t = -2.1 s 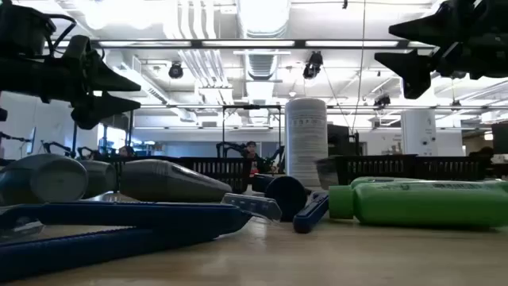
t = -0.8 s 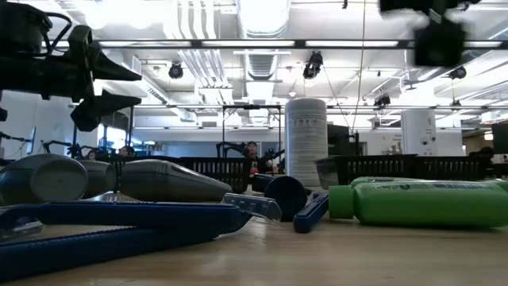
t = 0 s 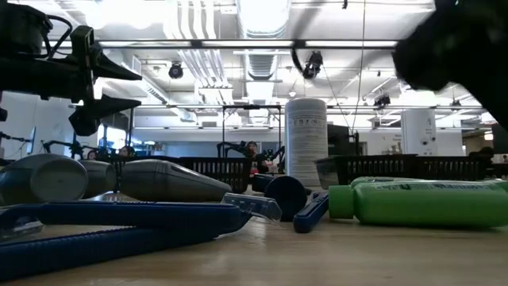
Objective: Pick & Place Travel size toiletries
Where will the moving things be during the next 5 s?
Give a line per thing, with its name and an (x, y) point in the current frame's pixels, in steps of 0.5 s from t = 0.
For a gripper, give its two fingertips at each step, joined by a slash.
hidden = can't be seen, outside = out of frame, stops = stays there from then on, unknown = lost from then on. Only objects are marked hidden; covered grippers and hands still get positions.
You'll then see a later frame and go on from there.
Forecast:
green travel bottle: (472, 192) (472, 192) (472, 192) (479, 101) (442, 139) hidden hidden hidden hidden hidden hidden
green travel bottle: (393, 191) (393, 191) (397, 191) (397, 191) (397, 191) (397, 191) (397, 191) (400, 174) (419, 113) (442, 154) (440, 156)
robot's left gripper: (139, 109)/(142, 86) (139, 109)/(142, 86) (139, 109)/(142, 86) (139, 109)/(142, 86) (142, 95)/(142, 71) (141, 101)/(142, 76) (138, 111)/(141, 86) (137, 114)/(140, 89) stops
robot's right gripper: outside (474, 169)/outside (475, 218)/outside (446, 95)/(464, 97) (413, 146)/(434, 150) (385, 107)/(416, 122) (388, 157)/(435, 165) (406, 191)/(422, 192) (407, 126)/(425, 130) (368, 91)/(395, 114) (485, 120)/(436, 145)

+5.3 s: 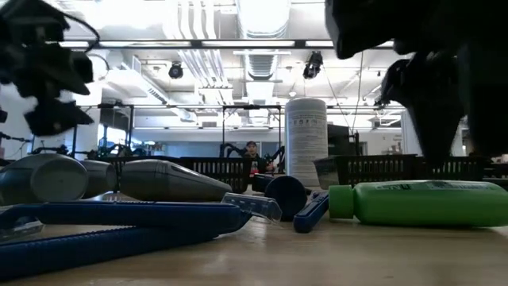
gray travel bottle: (79, 180) (79, 180) (69, 180) (72, 144) (154, 133) hidden hidden hidden hidden hidden hidden
black plastic basket: (135, 175) (135, 175) (137, 175) (138, 175) (138, 175) (152, 175) stops
robot's left gripper: (86, 127)/(86, 102) (71, 128)/(44, 111) (81, 177)/(40, 184) (83, 169)/(69, 168) (161, 140)/(182, 130) (85, 130)/(83, 107) outside outside (71, 124)/(97, 107) (162, 141)/(179, 133) (168, 124)/(188, 98)
robot's right gripper: (486, 148)/(437, 162) outside/(469, 151) outside/(477, 159) outside/(487, 167) outside/(476, 171) (506, 184)/(476, 175) outside/(475, 178) outside/(496, 179) outside outside outside

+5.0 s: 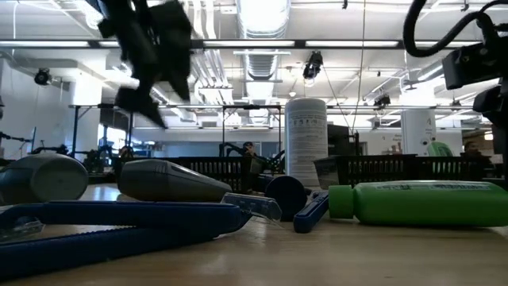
gray travel bottle: (40, 182) (40, 182) (42, 183) (51, 186) (61, 184) (71, 183) (120, 120) (163, 135) (179, 153) (170, 156) (170, 156)
gray travel bottle: (175, 182) (175, 182) (175, 182) (175, 182) (175, 182) (175, 182) (176, 182) (176, 182) (176, 182) (174, 177) (165, 153)
robot's left gripper: (168, 124)/(188, 98) (69, 106)/outside (74, 181)/outside (106, 142)/(99, 139) (104, 149)/(81, 140) (108, 201)/(43, 207) (123, 142)/(127, 133) (169, 141)/(195, 128) (187, 105)/(172, 77) (181, 170)/(165, 168) (176, 201)/(164, 206)

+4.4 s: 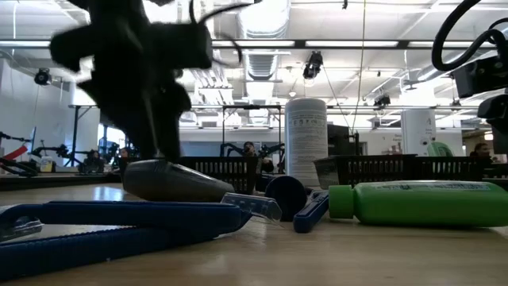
green travel bottle: (425, 204) (425, 204) (425, 204) (425, 204) (425, 204) (425, 204) (421, 204) (413, 203) (415, 191) (426, 161) (438, 147)
gray travel bottle: (176, 182) (166, 158) (157, 134) (152, 128) (155, 149) (156, 153) stops
robot's left gripper: (179, 162)/(158, 158) (174, 203)/(159, 208) (177, 115)/(191, 106) (141, 150)/(171, 144) (144, 119)/(176, 110) (178, 93)/(184, 70) (162, 96)/(148, 86) (146, 97)/(124, 90) (130, 101)/(109, 94) (146, 109)/(133, 102) (136, 112)/(113, 89)
robot's right gripper: outside outside outside outside outside/(506, 182) (478, 172)/(444, 168) (501, 144)/(435, 165) (484, 243)/(424, 221) (402, 213)/(387, 209) (427, 95)/(436, 97) (413, 151)/(429, 152)

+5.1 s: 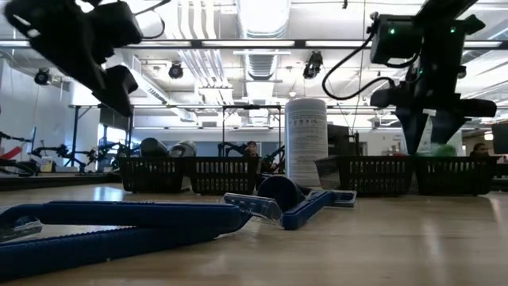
blue disposable razor: (115, 218) (115, 218) (115, 218) (121, 216) (223, 99) hidden hidden hidden hidden hidden hidden
blue disposable razor: (136, 238) (136, 238) (136, 238) (136, 238) (145, 237) (145, 237) (145, 237) (145, 236) (146, 236) (147, 235) (164, 214)
robot's left gripper: (131, 111)/(102, 87) (114, 89)/(20, 37) (121, 167)/outside (98, 246)/(63, 260) (220, 108)/(222, 106) (223, 142)/(231, 137) (220, 127)/(241, 111) (180, 139)/(197, 111) (169, 190)/(178, 173) (215, 228)/(248, 226) (187, 278)/(191, 284)
robot's right gripper: (412, 154)/(431, 156) (394, 134)/(416, 138) (403, 135)/(418, 136) (406, 136)/(417, 136) (402, 110)/(416, 116) (402, 115)/(419, 121) (396, 121)/(407, 127) (400, 122)/(413, 129) (403, 123)/(415, 129) (410, 126)/(417, 129) (407, 128)/(407, 124)

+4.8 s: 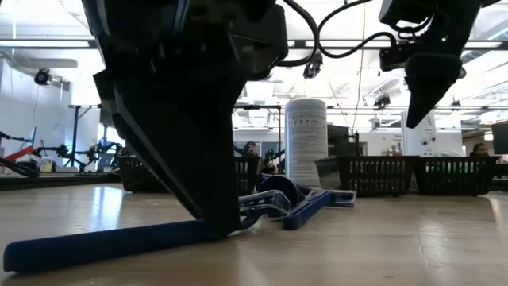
blue disposable razor: (147, 234) (189, 183) (231, 133) hidden hidden hidden hidden hidden hidden hidden hidden
dark blue capped tube: (280, 185) (280, 185) (280, 185) (280, 185) (280, 185) (280, 185) (282, 185) (283, 186) (292, 171) (310, 134) (329, 96)
robot's left gripper: (198, 254)/(212, 264) (166, 271)/(168, 274) (241, 123)/(244, 122) (227, 164)/(235, 162) (258, 117)/(270, 110) (295, 121)/(305, 119) (288, 170)/(286, 177) (274, 187)/(272, 194) (274, 187)/(272, 191) (294, 126)/(295, 127) (315, 103)/(319, 105)
robot's right gripper: (409, 127)/(411, 127) (404, 127)/(405, 123) (393, 111)/(399, 111) (395, 110)/(401, 111) (370, 99)/(374, 103) (407, 108)/(409, 112) (409, 93)/(415, 102) (413, 82)/(420, 94) (412, 87)/(420, 94) (414, 82)/(422, 89) (411, 73)/(416, 85)

